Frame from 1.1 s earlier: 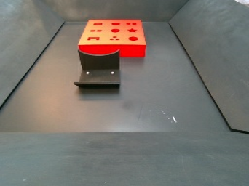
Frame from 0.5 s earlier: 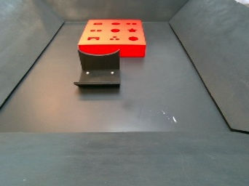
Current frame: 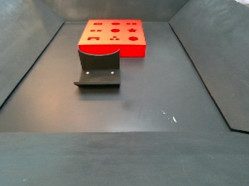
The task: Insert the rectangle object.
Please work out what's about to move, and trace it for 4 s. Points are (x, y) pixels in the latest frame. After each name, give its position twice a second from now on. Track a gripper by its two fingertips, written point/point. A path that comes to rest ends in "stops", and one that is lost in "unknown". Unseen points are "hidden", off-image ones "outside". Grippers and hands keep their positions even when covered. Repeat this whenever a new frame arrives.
purple rectangular peg: hidden hidden hidden (105, 4) (97, 4) (94, 8) (96, 10) (98, 12) (98, 13)
robot gripper: outside outside outside outside outside outside (90, 2)/(101, 2) (92, 5)/(103, 5) (93, 7)/(103, 7)

